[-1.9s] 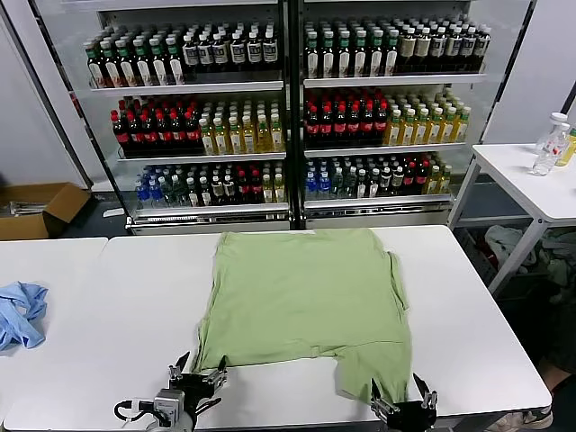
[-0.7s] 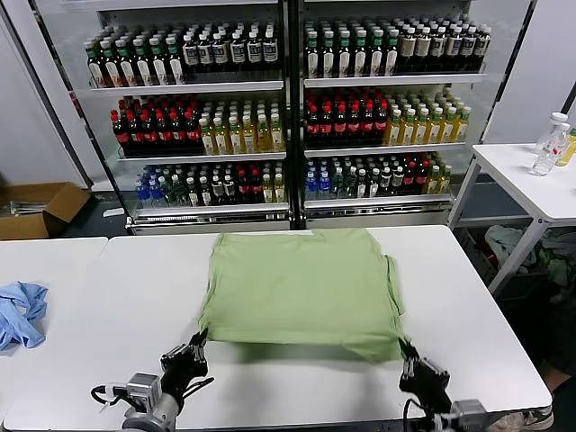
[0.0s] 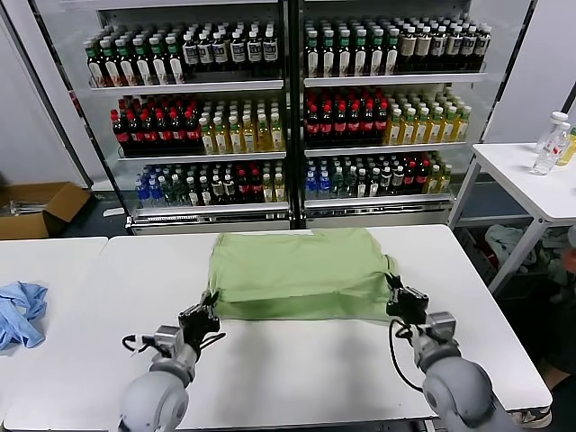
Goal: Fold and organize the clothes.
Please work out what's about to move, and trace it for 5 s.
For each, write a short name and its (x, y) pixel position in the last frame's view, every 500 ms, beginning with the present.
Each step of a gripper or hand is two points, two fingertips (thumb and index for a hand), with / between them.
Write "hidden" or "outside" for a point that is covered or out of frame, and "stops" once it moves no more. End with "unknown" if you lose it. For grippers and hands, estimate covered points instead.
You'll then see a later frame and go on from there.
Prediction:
green polo shirt: (301, 274) (301, 274) (301, 281) (300, 287) (300, 293) (292, 308) (284, 322) stops
gray handheld controller: (574, 237) (573, 255) hidden hidden hidden hidden (556, 228) (539, 230) (540, 242) (558, 241) (569, 241)
human hand: outside outside outside outside outside outside (574, 225)/(528, 234) (561, 222)/(517, 240) (561, 230)/(520, 258) (572, 234)/(539, 259) outside
robot's left gripper: (216, 289)/(218, 290) (202, 289)/(217, 291) (197, 301)/(224, 304) (210, 313)/(219, 313) (201, 337)/(203, 337) (168, 348)/(181, 350) (157, 307)/(192, 310) (174, 278)/(206, 281) (183, 276)/(206, 277) (197, 285)/(203, 285) (196, 282)/(197, 282)
robot's right gripper: (381, 274)/(378, 275) (394, 283)/(372, 288) (401, 304)/(376, 306) (393, 314)/(387, 315) (406, 347)/(403, 348) (420, 330)/(397, 336) (396, 280)/(363, 285) (366, 254)/(336, 258) (351, 262)/(333, 264) (340, 262)/(338, 262) (351, 244)/(349, 244)

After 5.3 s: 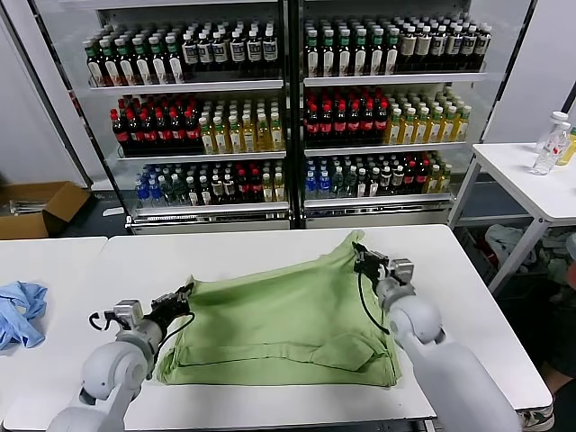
green polo shirt: (284, 326) (283, 339) (280, 344) (273, 343) (240, 340) (207, 337) (198, 335) (220, 337) stops
gray handheld controller: (573, 245) hidden hidden hidden hidden hidden hidden hidden (560, 289) (564, 292) (559, 298)
human hand: outside outside outside outside outside outside outside outside (574, 297)/(532, 283) (574, 302)/(546, 300) (556, 310)/(552, 314)
robot's left gripper: (191, 285)/(193, 285) (190, 307)/(192, 307) (182, 323)/(196, 324) (172, 339)/(197, 338) (174, 341)/(178, 341) (78, 307)/(82, 306) (157, 291)/(160, 290) (241, 308)/(248, 307) (205, 306)/(233, 303) (167, 329)/(201, 323) (177, 333)/(194, 329)
robot's right gripper: (359, 253)/(356, 253) (367, 305)/(365, 305) (381, 337)/(360, 340) (391, 346)/(355, 352) (397, 340)/(360, 346) (398, 334)/(361, 341) stops

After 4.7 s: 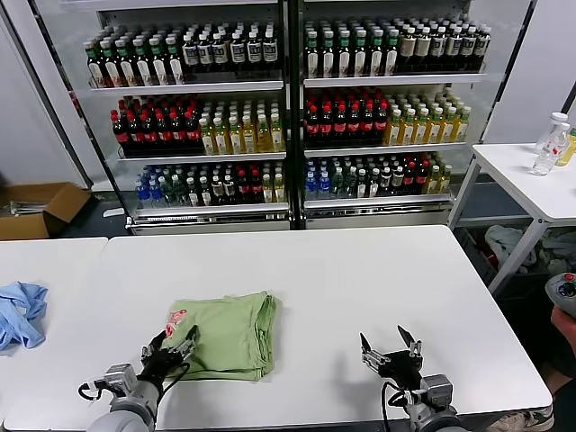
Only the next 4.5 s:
green polo shirt: (220, 337) (224, 337) (221, 337) (133, 324) (201, 316) (260, 316) (279, 321) (281, 321) (293, 319) (310, 315)
gray handheld controller: (566, 293) (553, 301) (548, 287) hidden hidden hidden hidden hidden hidden hidden
human hand: (574, 304)/(553, 309) (543, 314)/(551, 318) (534, 313)/(536, 305) outside outside outside outside outside outside outside
robot's left gripper: (167, 333)/(197, 328) (181, 334)/(191, 331) (180, 326)/(181, 324) (91, 292)/(92, 290) (196, 277)/(199, 276) (311, 286)/(318, 285) (276, 290)/(304, 291) (213, 303)/(248, 299) (203, 307)/(239, 303) (194, 307)/(232, 304)
robot's right gripper: (397, 331)/(361, 337) (399, 331)/(363, 338) (401, 328)/(364, 335) (396, 324)/(360, 330) (401, 323)/(364, 329) (412, 314)/(374, 319) (382, 308)/(348, 310) (341, 318)/(322, 321) (368, 308)/(366, 309) (394, 286)/(374, 290)

